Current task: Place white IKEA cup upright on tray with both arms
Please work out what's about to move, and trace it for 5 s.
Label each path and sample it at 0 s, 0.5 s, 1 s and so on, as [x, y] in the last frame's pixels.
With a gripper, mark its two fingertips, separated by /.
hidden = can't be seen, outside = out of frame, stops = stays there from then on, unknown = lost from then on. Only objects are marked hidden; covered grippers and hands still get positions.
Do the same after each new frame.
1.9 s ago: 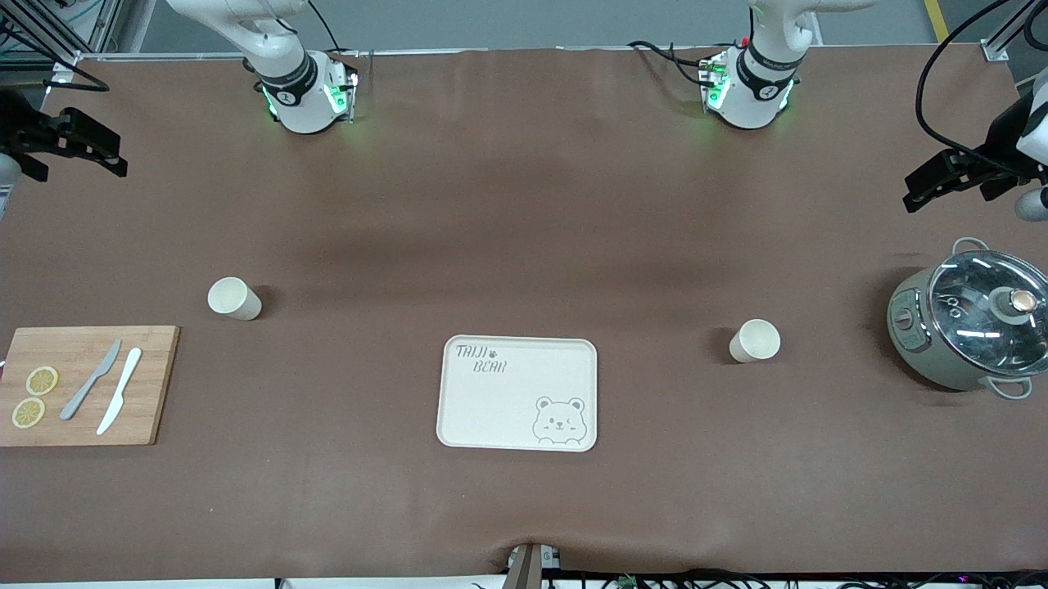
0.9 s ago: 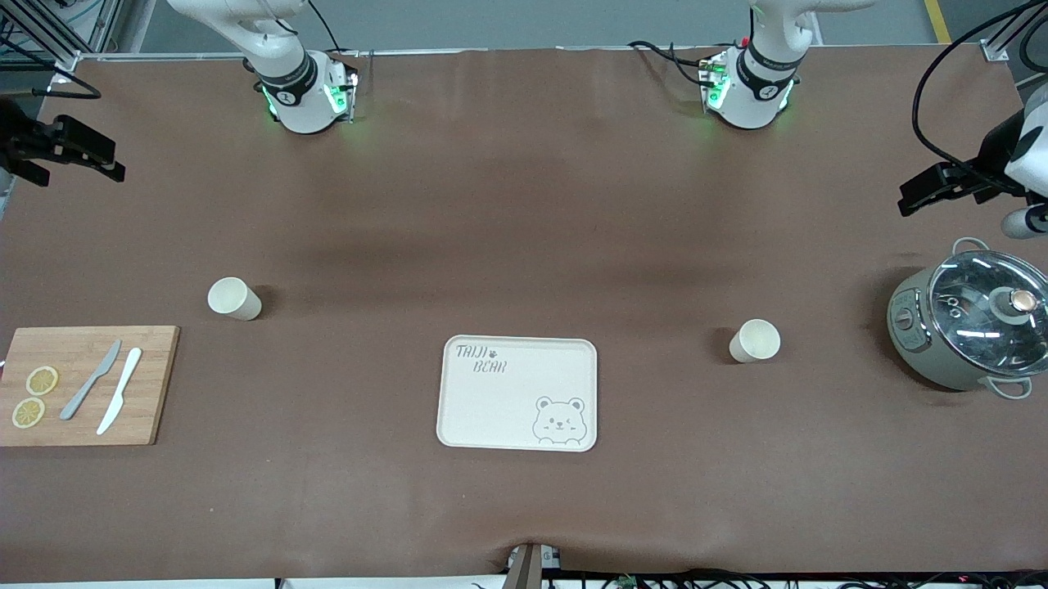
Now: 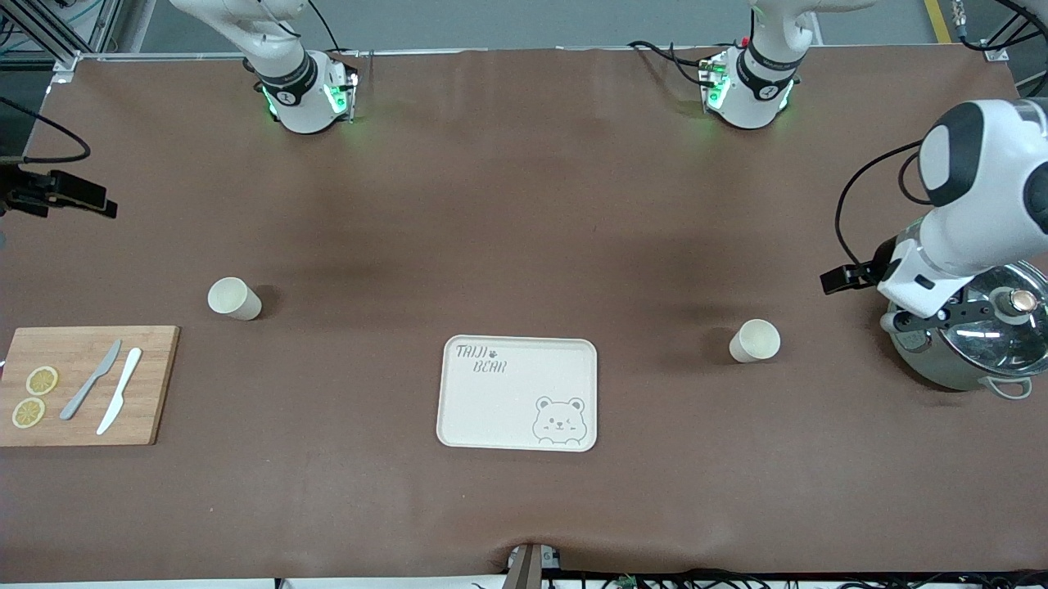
white cup: [234, 298] [234, 298] [234, 298] [234, 298] [234, 298] [234, 297] [232, 296] [231, 295] [264, 308] [318, 325] [384, 336]
white cup: [755, 340] [755, 340] [755, 340] [755, 340] [756, 342] [736, 351] [682, 366] [628, 382] [603, 383] [585, 378] [573, 371]
robot's left gripper: [828, 289]/[882, 281] [799, 309]/[847, 302] [773, 329]/[811, 322] [766, 338]/[798, 332] [765, 345]/[779, 342] [763, 350]/[765, 350] [717, 372]/[719, 371] [639, 383]/[641, 382] [609, 389]/[611, 388] [590, 377]/[592, 376] [578, 373]/[587, 369]
robot's right gripper: [50, 210]/[113, 211] [76, 260]/[135, 262] [139, 297]/[189, 300] [165, 297]/[209, 297] [189, 291]/[218, 292] [204, 289]/[217, 290] [212, 288]/[213, 288] [206, 288]/[207, 288] [232, 302]/[234, 303] [300, 314]/[301, 314] [372, 321]/[373, 322]

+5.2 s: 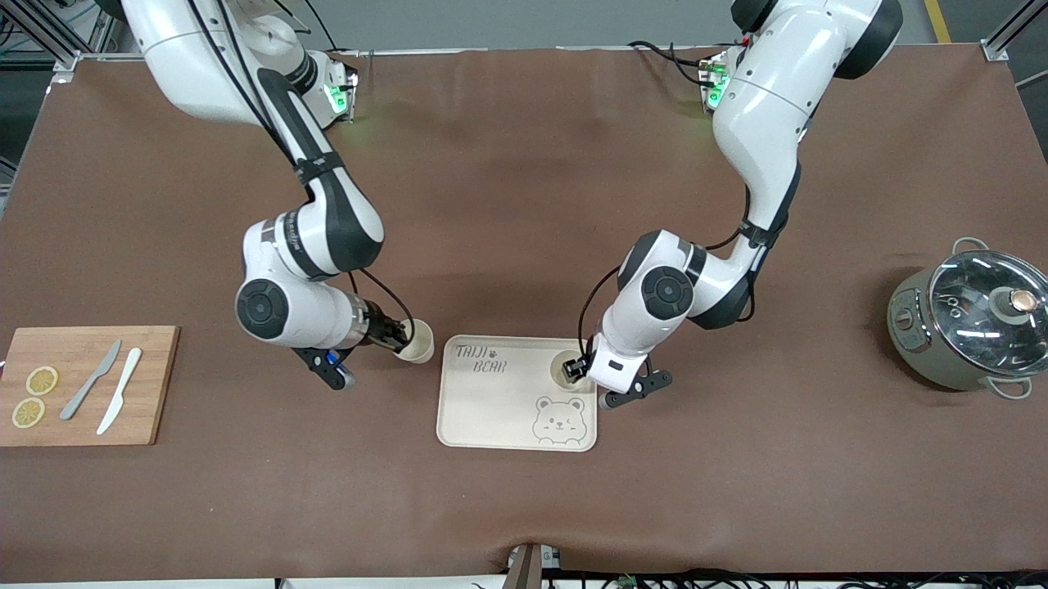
white cup: [413, 340] [463, 353] [472, 360] stops
robot's left gripper: [571, 379]/[594, 370] [618, 387]/[661, 366] [737, 377]/[784, 355] [849, 344]/[896, 319] [908, 301]/[967, 277] [918, 250]/[984, 227] [894, 210]/[961, 196] [879, 193]/[945, 185] stops
robot's right gripper: [401, 328]/[402, 329] [453, 339]/[453, 339] [459, 343]/[463, 348] [436, 345]/[463, 374] [334, 327]/[368, 365] [232, 278]/[271, 313] [115, 244]/[167, 259] [36, 184]/[107, 180] [46, 165]/[119, 159] stops

